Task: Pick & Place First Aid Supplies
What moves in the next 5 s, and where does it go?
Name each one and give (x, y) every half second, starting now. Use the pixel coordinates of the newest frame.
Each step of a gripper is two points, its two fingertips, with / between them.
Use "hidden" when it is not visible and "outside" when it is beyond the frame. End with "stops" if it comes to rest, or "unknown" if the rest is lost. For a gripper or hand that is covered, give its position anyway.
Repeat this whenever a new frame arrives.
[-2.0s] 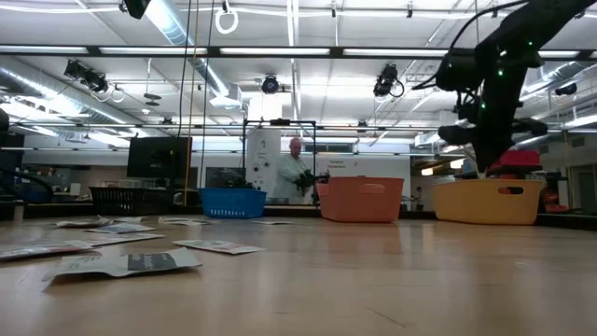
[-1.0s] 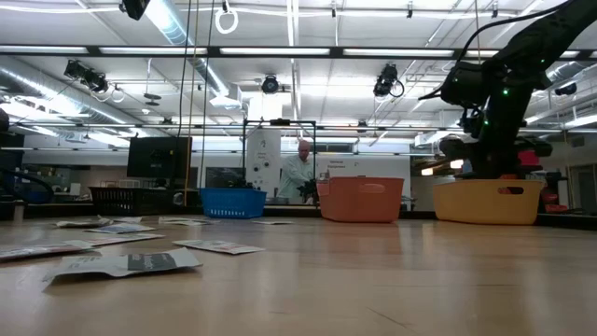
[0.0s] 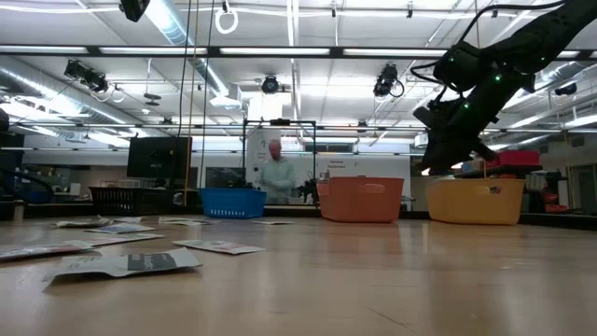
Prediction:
robot's left gripper: outside outside outside outside outside outside (162, 27)/(161, 25) (155, 91)/(150, 81) (142, 151)/(133, 143) (118, 194)/(107, 189) (114, 216)/(103, 216)
robot's right gripper: (420, 171)/(429, 174) (430, 179)/(434, 181) (438, 184)/(438, 184) (449, 189)/(449, 189) (431, 166)/(431, 166) (385, 72)/(385, 72) (387, 57)/(387, 57) (389, 54)/(389, 54) (390, 52)/(390, 52) (389, 56)/(389, 56) (386, 63)/(386, 63)

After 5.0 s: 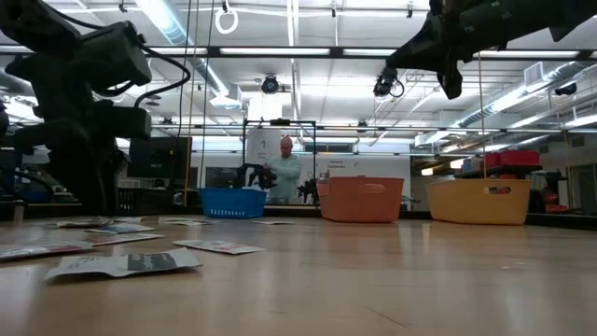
small flat sachet: (83, 223) (83, 223) (90, 222) (102, 217) (136, 183) (198, 138) (241, 99) (269, 89) (298, 79) (306, 79) (316, 103)
robot's left gripper: (114, 216)/(103, 216) (117, 220)/(103, 221) (104, 232)/(96, 233) (112, 225)/(111, 225) (158, 184)/(158, 184) (210, 138)/(210, 138) (246, 98)/(246, 98) (269, 61)/(269, 61) (299, 72)/(299, 72) (308, 78)/(308, 78) (315, 103)/(315, 103)
robot's right gripper: (386, 63)/(386, 63) (386, 61)/(386, 61) (386, 61)/(386, 61) (386, 61)/(386, 61) (386, 60)/(386, 60) (385, 59)/(385, 59) (385, 58)/(385, 58) (383, 51)/(384, 55) (383, 44)/(383, 46) (408, 33)/(408, 33) (440, 28)/(440, 28)

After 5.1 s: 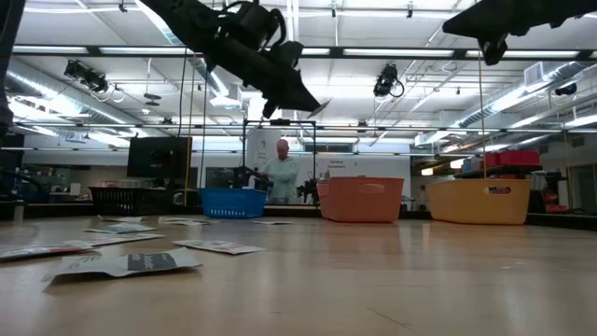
small flat sachet: (319, 109) (337, 127) (352, 141) hidden hidden hidden hidden hidden hidden hidden hidden
robot's left gripper: (320, 107)/(320, 107) (352, 107)/(352, 107) (353, 142)/(353, 142) (352, 170)/(352, 170) (349, 172)/(358, 168) (337, 122)/(345, 112) (313, 138)/(318, 127) (249, 163)/(250, 153) (203, 190)/(208, 187) (169, 199)/(177, 198) (167, 208)/(175, 208)
robot's right gripper: (442, 29)/(442, 29) (445, 35)/(445, 35) (445, 36)/(445, 36) (445, 37)/(445, 37) (445, 37)/(445, 37) (443, 41)/(443, 41) (431, 48)/(431, 48) (421, 54)/(421, 54) (408, 54)/(408, 54) (403, 50)/(403, 50) (402, 47)/(402, 47)

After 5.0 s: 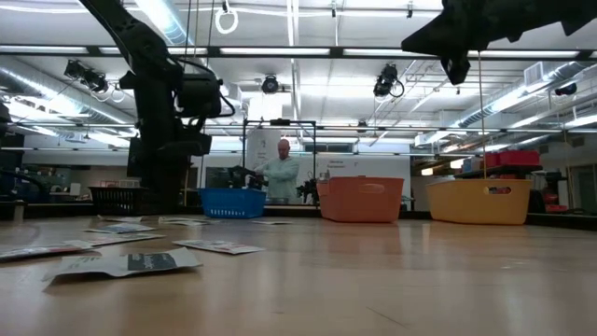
long white bandage packet: (188, 220) (188, 220) (184, 220) (195, 207) (206, 194) (226, 169) (274, 103) (298, 71) (312, 82) (325, 92) (325, 92)
robot's left gripper: (167, 208)/(175, 208) (164, 221)/(172, 222) (165, 222)/(168, 222) (167, 222)/(168, 222) (175, 210)/(175, 210) (208, 169)/(208, 169) (258, 103)/(258, 103) (278, 61)/(278, 61) (291, 77)/(291, 77) (300, 96)/(300, 96) (301, 96)/(301, 96)
robot's right gripper: (402, 47)/(402, 47) (402, 45)/(402, 45) (402, 45)/(402, 45) (401, 44)/(401, 44) (401, 44)/(401, 44) (400, 48)/(400, 48) (399, 51)/(400, 55) (390, 58)/(396, 85) (360, 53)/(368, 93) (352, 52)/(357, 92) (349, 70)/(355, 106)

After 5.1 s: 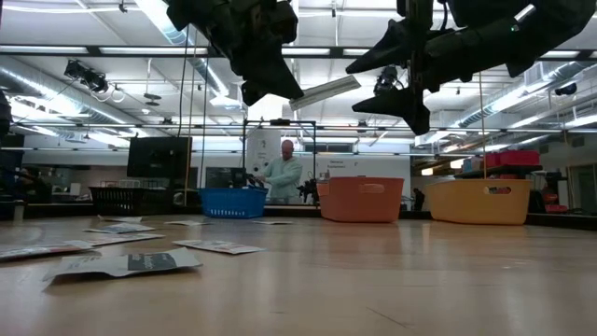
long white bandage packet: (325, 92) (325, 92) (328, 89) (334, 84) (335, 87) (342, 89) (357, 88) (373, 87) (405, 111) (442, 141) (465, 151)
robot's left gripper: (301, 96)/(301, 96) (301, 96)/(301, 96) (303, 93)/(303, 93) (309, 86)/(309, 86) (309, 89)/(309, 85) (295, 107)/(297, 100) (311, 55)/(313, 44) outside outside outside outside
robot's right gripper: (347, 70)/(353, 106) (343, 69)/(347, 103) (343, 75)/(348, 105) (344, 81)/(347, 97) (345, 87)/(346, 92) (346, 87)/(346, 87) (346, 80)/(346, 81) (373, 74)/(373, 74) (411, 96)/(411, 96) (443, 134)/(443, 134) (470, 144)/(470, 144)

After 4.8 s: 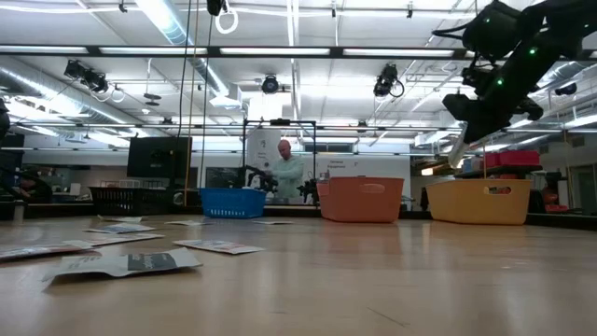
long white bandage packet: (461, 147) (472, 157) (471, 170) hidden hidden hidden hidden hidden hidden hidden hidden
robot's left gripper: outside outside outside outside (257, 17)/(259, 6) (243, 10)/outside (174, 9)/outside (151, 27)/(144, 13) (156, 82)/(153, 59) (158, 147)/(151, 137) (112, 224)/(106, 224)
robot's right gripper: (463, 143)/(463, 143) (475, 153)/(475, 153) (469, 158)/(477, 158) (444, 158)/(468, 162) (399, 117)/(413, 134) (384, 73)/(393, 99) (379, 81)/(389, 111) (366, 90)/(377, 121) (364, 88)/(374, 120) stops

